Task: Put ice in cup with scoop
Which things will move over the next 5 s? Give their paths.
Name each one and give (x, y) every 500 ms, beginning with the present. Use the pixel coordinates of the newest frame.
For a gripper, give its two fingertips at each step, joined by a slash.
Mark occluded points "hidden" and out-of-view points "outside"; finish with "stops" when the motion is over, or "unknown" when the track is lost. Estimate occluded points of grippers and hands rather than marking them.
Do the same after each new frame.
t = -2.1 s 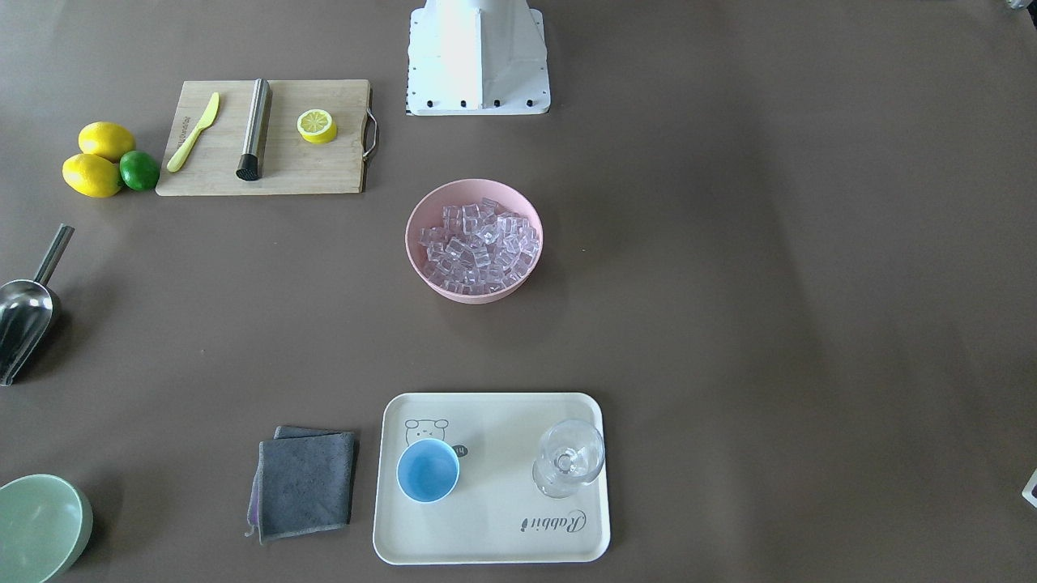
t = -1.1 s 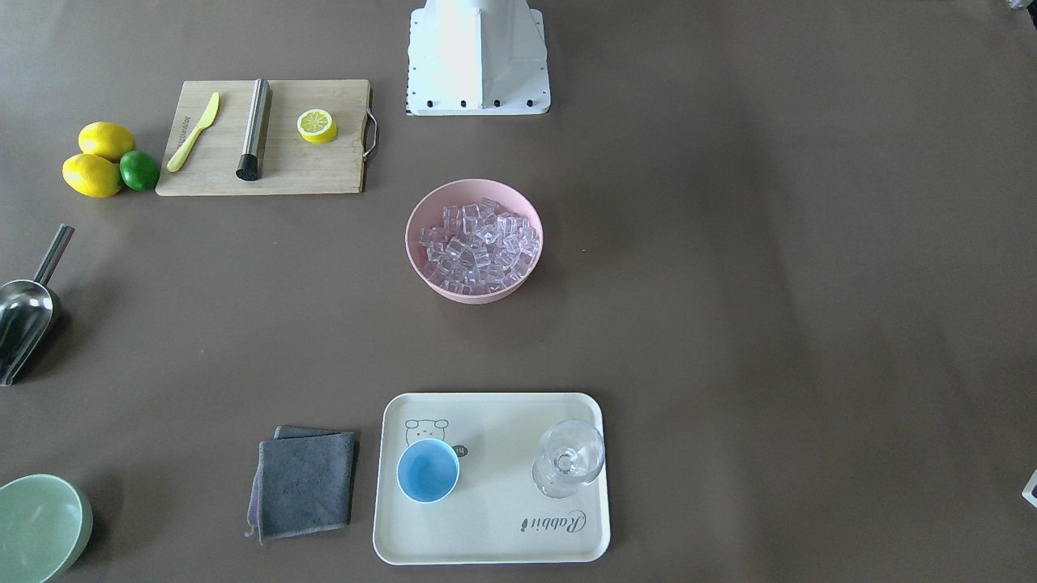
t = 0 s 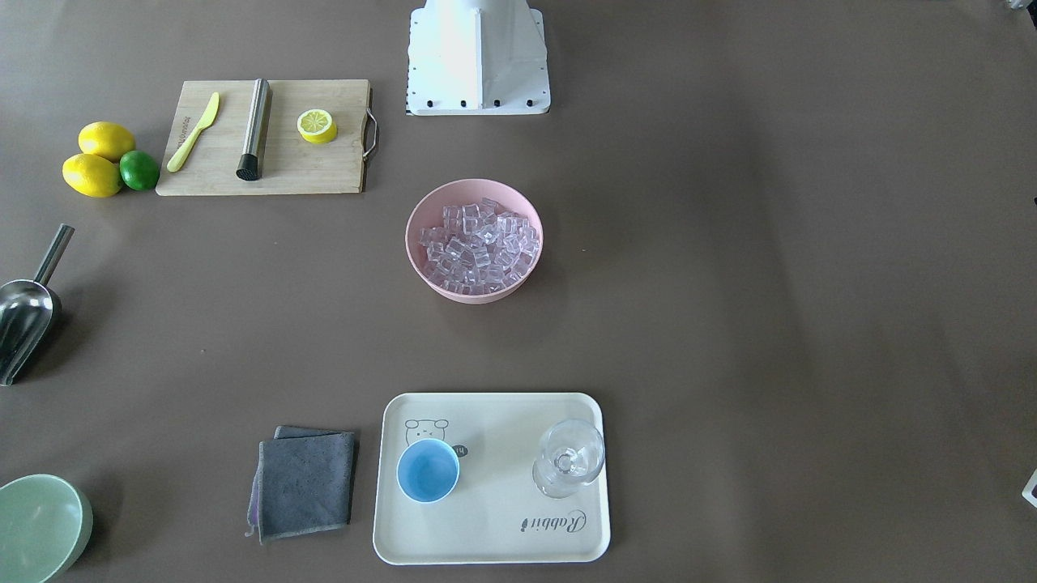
metal scoop: (23, 314) (23, 314) (23, 314) (23, 314) (23, 314) (23, 314) (23, 314) (24, 309) (32, 302) (48, 296) (64, 290)
robot's left gripper: outside outside outside/(1032, 209) outside/(1032, 211) outside/(1010, 216) (974, 240)/(916, 219) (837, 254)/(786, 215) (705, 236)/(672, 187) (641, 231)/(618, 177) (625, 246)/(607, 192) (589, 258)/(578, 207)
robot's right gripper: outside outside (6, 258)/outside (59, 257)/(8, 241) (82, 254)/(29, 240) (88, 257)/(33, 244) (81, 260)/(49, 253) (75, 258)/(62, 255) (69, 243)/(55, 241) (71, 232)/(55, 232) (82, 230)/(65, 234)

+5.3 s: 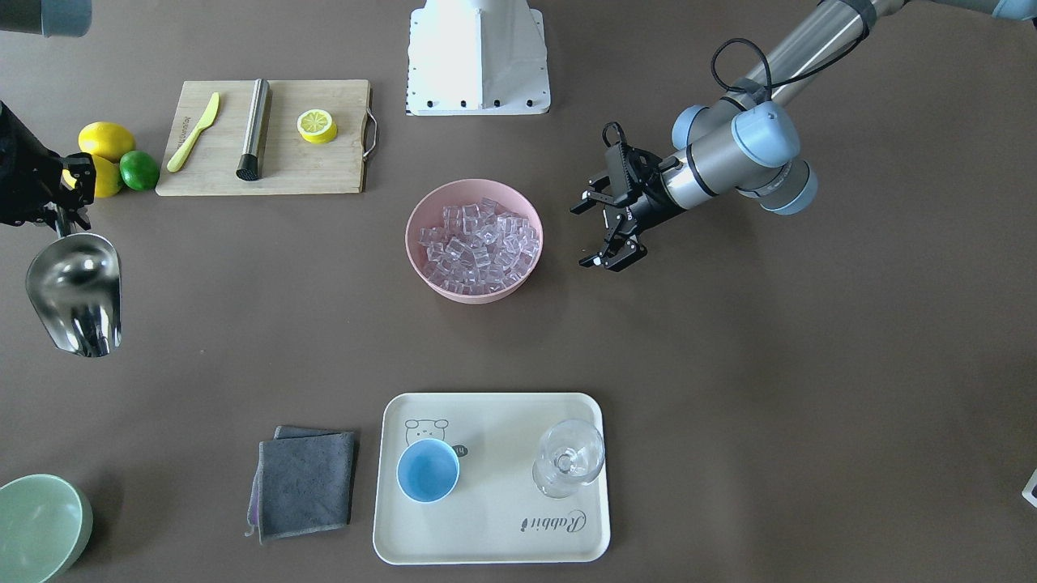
metal scoop: (73, 287) (148, 251) (224, 214) (273, 183) (288, 176) (309, 188) (330, 201) (350, 214) (369, 224) (378, 218) (387, 212)
robot's left gripper: (580, 266)/(571, 217) (570, 285)/(561, 237) (554, 282)/(544, 234) (541, 279)/(531, 231) stops
robot's right gripper: (85, 227)/(68, 232) (128, 210)/(112, 218) (191, 175)/(180, 184) (196, 157)/(188, 167) (205, 162)/(199, 173) (224, 174)/(220, 186) (249, 174)/(245, 187) (268, 198)/(265, 211) (301, 206)/(299, 220) (314, 197)/(314, 211) (317, 188)/(316, 201)

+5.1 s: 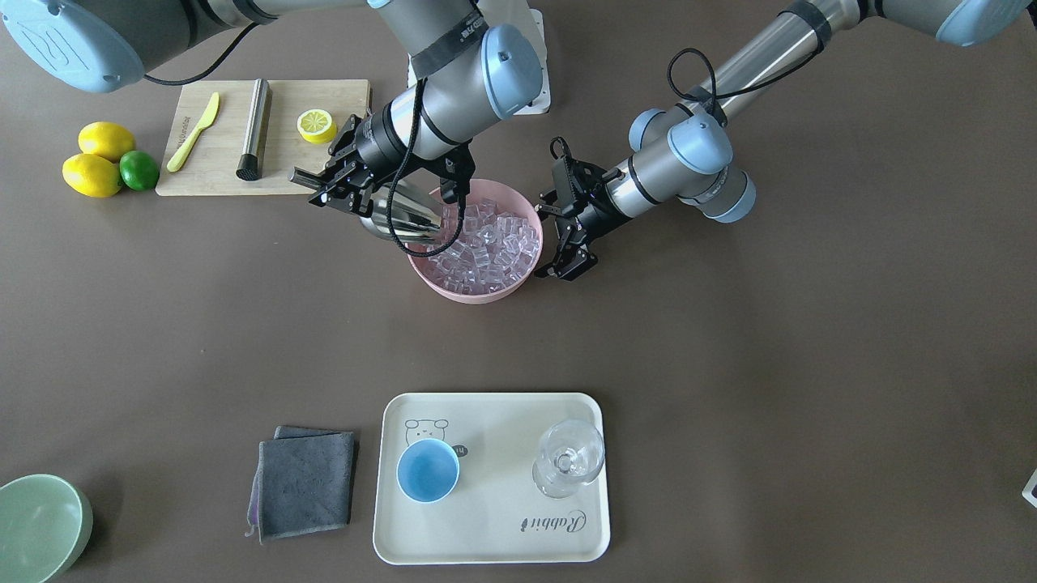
metal scoop: (389, 211) (408, 224) (419, 234) (419, 241) (420, 246) (428, 245) (435, 238) (436, 233) (394, 251) (352, 268) (326, 311)
clear ice cubes: (472, 246) (475, 247) (475, 250) (472, 254) (470, 258) (470, 258) (471, 249) (465, 242) (418, 260) (370, 278) (344, 327)
robot's left gripper: (534, 278)/(524, 231) (533, 277)/(523, 230) (534, 277)/(524, 230) (535, 279)/(524, 233) (535, 288)/(522, 241) (543, 304)/(526, 255) (545, 306)/(527, 257) (544, 297)/(529, 247) (548, 286)/(535, 236) (570, 275)/(555, 224) (619, 275)/(593, 225)
robot's right gripper: (318, 188)/(318, 202) (337, 203)/(337, 216) (354, 221)/(353, 234) (355, 230)/(353, 241) (360, 236)/(356, 247) (366, 237)/(361, 247) (371, 230)/(365, 239) (375, 219)/(368, 228) (344, 224)/(335, 233) (295, 238)/(283, 248) (274, 247)/(260, 255)

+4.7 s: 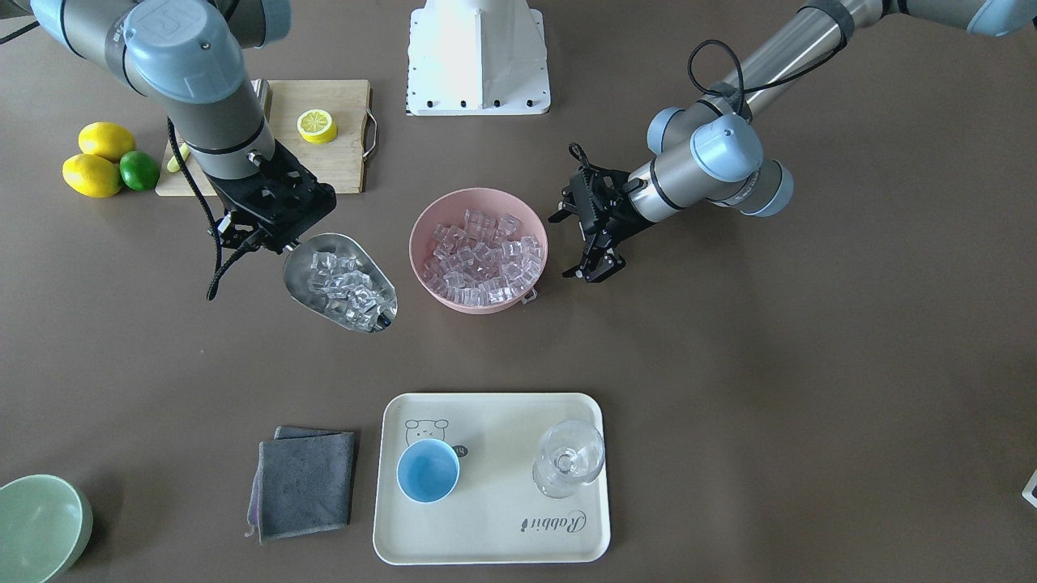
metal scoop: (332, 277) (321, 341) (319, 372) (321, 388) (324, 405) (319, 412) (313, 418) (247, 399) (153, 369) (59, 338) (85, 335)
clear ice cubes: (347, 287) (341, 363) (356, 405) (381, 432) (406, 459) (421, 471) (432, 480) stops
robot's left gripper: (590, 273)/(571, 222) (647, 275)/(616, 228) (732, 283)/(686, 245) (789, 300)/(740, 265) (812, 300)/(763, 263) (896, 286)/(837, 253) (1012, 257)/(942, 235) outside outside outside outside
robot's right gripper: (280, 237)/(267, 246) (274, 270)/(259, 279) (268, 311)/(254, 322) (268, 330)/(254, 342) (269, 338)/(256, 352) (270, 343)/(257, 357) (271, 344)/(259, 358) (188, 332)/(172, 346) (72, 269)/(53, 278) (65, 244)/(46, 247) (134, 272)/(119, 272)

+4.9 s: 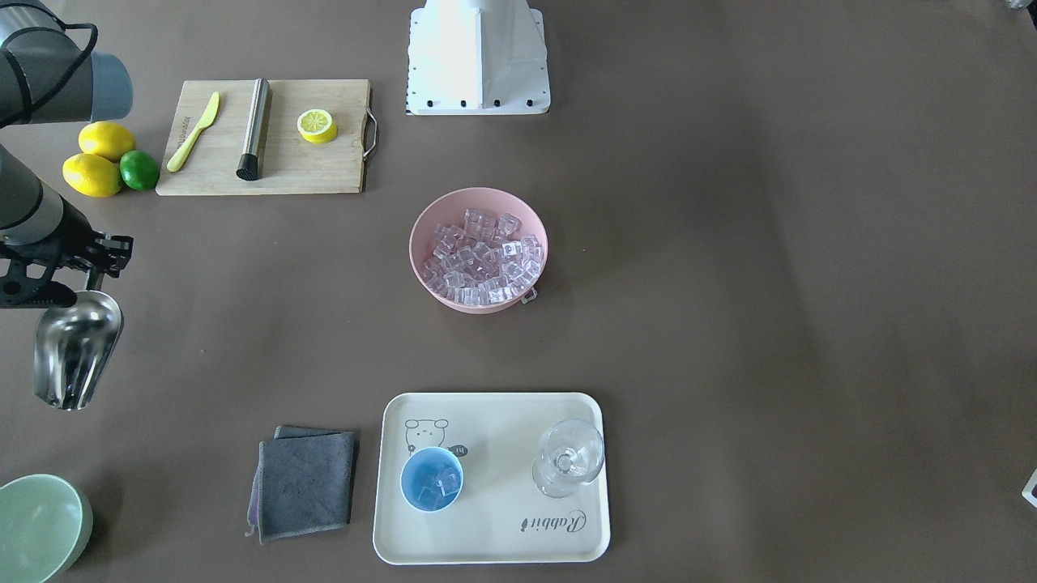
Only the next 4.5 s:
metal scoop: (79, 337) (99, 330) (119, 323) stops
robot's right gripper: (116, 270)/(100, 270) (148, 270)/(134, 270) (157, 260)/(143, 260) (156, 255)/(142, 255) (171, 257)/(121, 255) (105, 272)/(41, 265) outside outside stops

